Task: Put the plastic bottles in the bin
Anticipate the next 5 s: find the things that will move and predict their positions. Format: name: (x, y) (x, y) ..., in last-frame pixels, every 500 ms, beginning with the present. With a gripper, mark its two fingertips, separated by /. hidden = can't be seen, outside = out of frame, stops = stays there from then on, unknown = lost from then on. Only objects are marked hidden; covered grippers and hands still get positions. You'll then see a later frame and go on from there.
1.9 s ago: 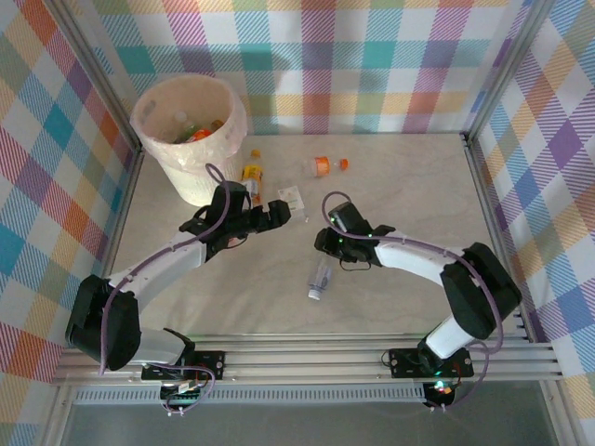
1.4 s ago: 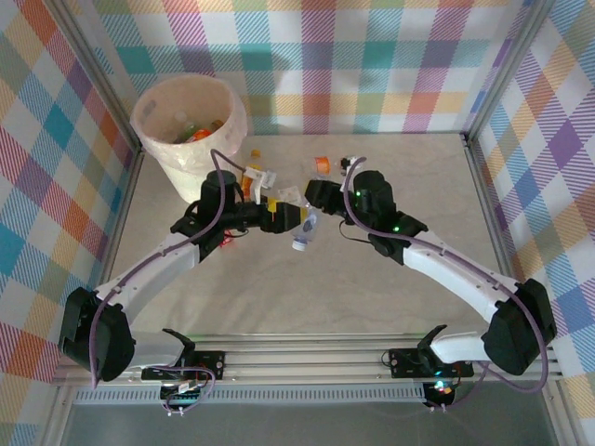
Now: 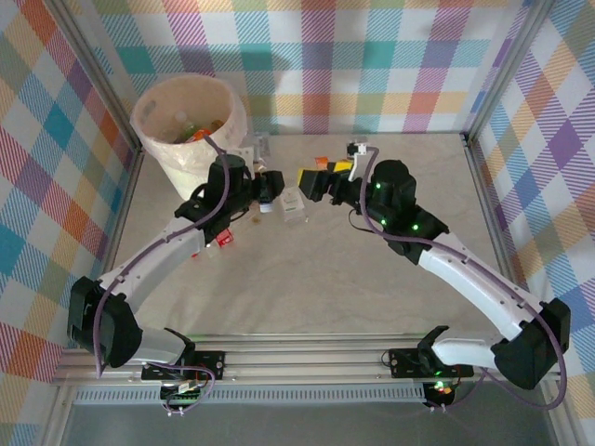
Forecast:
clear water bottle with white cap: (263, 173) (219, 125) (184, 86) (189, 82) (192, 124) stops
square clear bottle with white label: (292, 203) (292, 203) (292, 203) (292, 203) (292, 203) (292, 203) (292, 203) (292, 200) (287, 180) (283, 161) (267, 132)
robot's left gripper: (265, 173)/(280, 173) (202, 126)/(221, 121) (179, 87)/(199, 82) (173, 83)/(195, 82) (149, 90)/(184, 85) (229, 126)/(267, 122) (268, 189)/(299, 183) (278, 199)/(307, 194) (282, 203)/(307, 200) (281, 174)/(307, 172) (255, 132)/(283, 131)
robot's right gripper: (301, 166)/(329, 161) (318, 180)/(349, 176) (326, 185)/(359, 182) (333, 187)/(367, 184) (333, 190)/(368, 188) (346, 189)/(380, 194) (349, 191)/(383, 198) (356, 195)/(389, 203) (353, 196)/(387, 202) (329, 208)/(360, 203) (309, 213)/(335, 201)

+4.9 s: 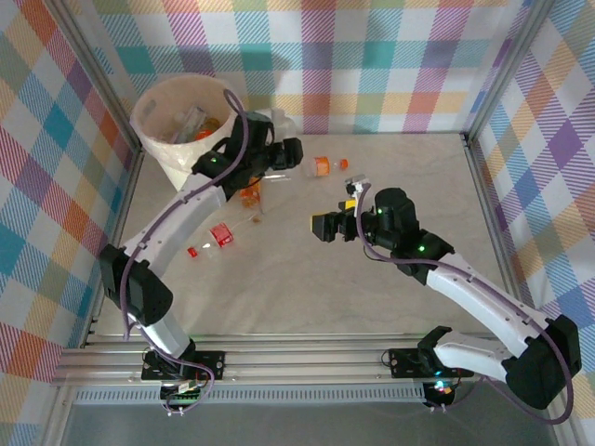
square clear bottle with white label: (279, 145) (218, 79) (192, 85) (190, 88) (189, 90) (196, 93) (213, 96) (230, 100) (233, 102) (233, 100) (238, 97)
robot's left gripper: (266, 146)/(294, 145) (203, 84)/(233, 77) (169, 93)/(197, 70) (172, 97)/(198, 73) (166, 98)/(191, 73) (160, 105)/(187, 82) (178, 98)/(203, 77) (218, 105)/(240, 88) (219, 106)/(240, 87) (221, 107)/(241, 88) (216, 101)/(235, 84)
robot's right gripper: (311, 213)/(338, 202) (309, 212)/(335, 200) (312, 209)/(340, 198) (315, 207)/(343, 197) (314, 208)/(342, 199) (310, 212)/(338, 204) (291, 197)/(314, 189) (241, 138)/(257, 127) (226, 121)/(244, 110) (230, 115)/(245, 110) (244, 114)/(253, 110)

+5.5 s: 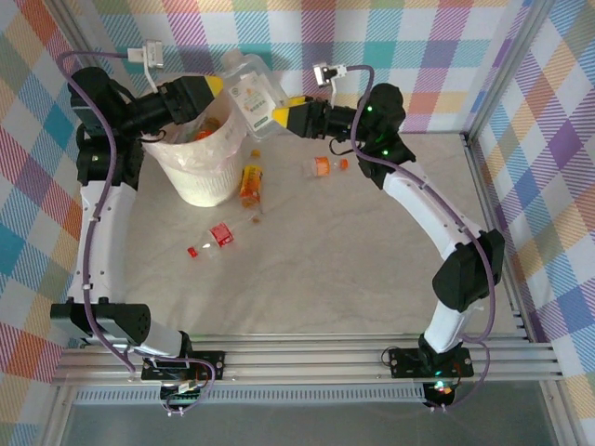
square clear bottle with white label: (254, 95) (236, 88) (227, 103) (218, 117) (208, 131) stops
cola bottle with red label: (221, 235) (221, 235) (221, 235) (221, 235) (221, 235) (221, 235) (225, 235) (233, 237) (242, 244) (247, 242) (248, 210)
robot's left gripper: (214, 82)/(224, 85) (235, 82)/(238, 84) (154, 63)/(173, 56) (161, 100)/(183, 87) (168, 107)/(198, 87) (226, 185)/(260, 196) (233, 216)/(257, 235) (246, 215)/(260, 230) (252, 222)/(263, 231) (257, 219)/(269, 226) (260, 190)/(272, 196)
robot's right gripper: (272, 109)/(273, 104) (257, 106)/(254, 100) (297, 127)/(320, 116) (315, 150)/(344, 138) (319, 161)/(349, 150) (329, 184)/(359, 178) (335, 216)/(363, 211) (338, 212)/(368, 208) (334, 217)/(362, 209) (327, 215)/(353, 206) (323, 203)/(349, 193)

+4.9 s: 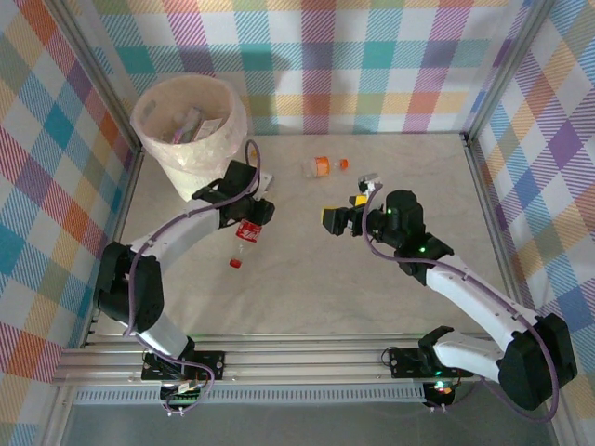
cola bottle with red label: (248, 230) (245, 132) (191, 67) (178, 95) (183, 124) hidden (191, 125) stops
bottle with yellow label and cap: (251, 180) (251, 180) (251, 180) (251, 180) (251, 180) (251, 180) (253, 180) (257, 179) (261, 179) (269, 177) (279, 172)
robot's left gripper: (258, 202)/(270, 208) (238, 105)/(254, 109) (174, 45)/(191, 42) (156, 67)/(183, 63) (156, 68)/(192, 58) (260, 133)/(297, 136) (263, 163)/(294, 169) (245, 173)/(274, 175) (251, 182)/(277, 183) (262, 180)/(278, 180) (276, 189)/(289, 189)
robot's right gripper: (323, 205)/(349, 196) (322, 194)/(349, 184) (327, 194)/(354, 186) (333, 205)/(361, 200) (330, 206)/(358, 202) (332, 190)/(361, 192) (339, 181)/(368, 187) (342, 185)/(371, 188) (343, 187)/(372, 185) (342, 190)/(370, 189) (338, 197)/(367, 191)

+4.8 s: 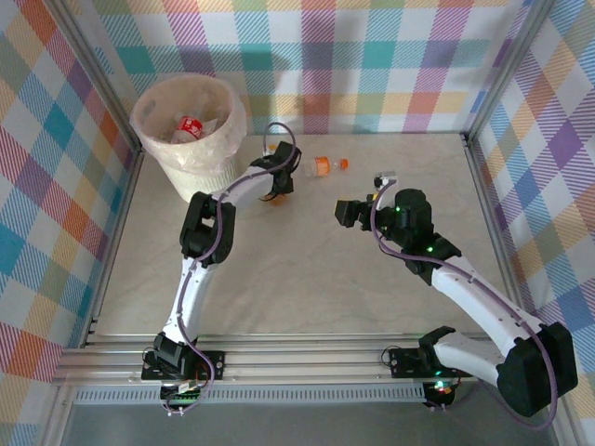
bottle with yellow label and cap: (275, 176) (284, 167) (227, 102) (187, 74) (175, 83) (174, 100) (174, 111) stops
small bottle with orange label and cap: (324, 166) (324, 166) (324, 166) (324, 166) (324, 166) (324, 166) (324, 166) (324, 166) (325, 168) (336, 162) (330, 197)
robot's left gripper: (271, 182)/(285, 182) (278, 171)/(293, 171) (227, 107)/(245, 105) (167, 85)/(184, 86) (155, 85)/(179, 91) (154, 91)/(189, 94) (181, 126)/(206, 113) (182, 167)/(208, 153) (190, 182)/(215, 170) (218, 185)/(242, 177) (287, 181)/(306, 181)
robot's right gripper: (338, 197)/(367, 193) (334, 197)/(364, 184) (329, 183)/(358, 171) (329, 183)/(358, 172) (329, 183)/(358, 173) (318, 174)/(348, 162) (313, 162)/(328, 136) (321, 177)/(326, 151) (323, 177)/(326, 164) (331, 171)/(340, 159) (323, 199)/(332, 194)

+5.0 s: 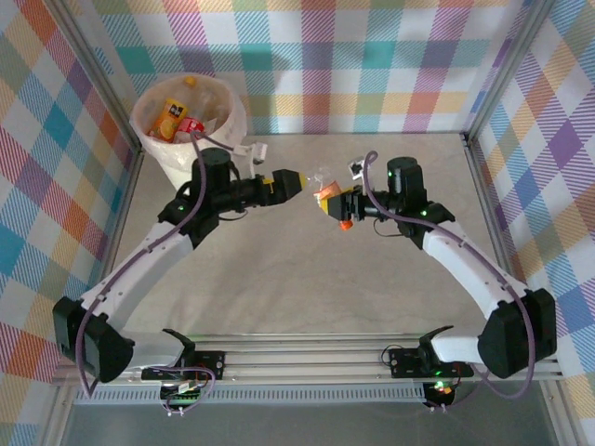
small bottle with orange label and cap: (330, 197) (324, 199) (283, 161) (242, 123) (208, 95) (202, 107) (199, 121) (200, 129) stops
robot's left gripper: (286, 181)/(306, 181) (317, 182)/(334, 180) (317, 174)/(330, 171) (275, 151)/(292, 148) (175, 65)/(193, 55) (178, 90)/(193, 71) (149, 98)/(171, 68) (115, 169)/(147, 142) (129, 243)/(157, 218) (154, 244)/(183, 228) (175, 221)/(206, 214)
robot's right gripper: (323, 199)/(332, 194) (313, 202)/(321, 197) (309, 200)/(325, 188) (338, 192)/(368, 180) (356, 188)/(390, 182) (360, 191)/(395, 188) (370, 200)/(404, 201) (387, 206)/(423, 209) (406, 219)/(438, 224) (395, 215)/(425, 216) (396, 212)/(426, 213)

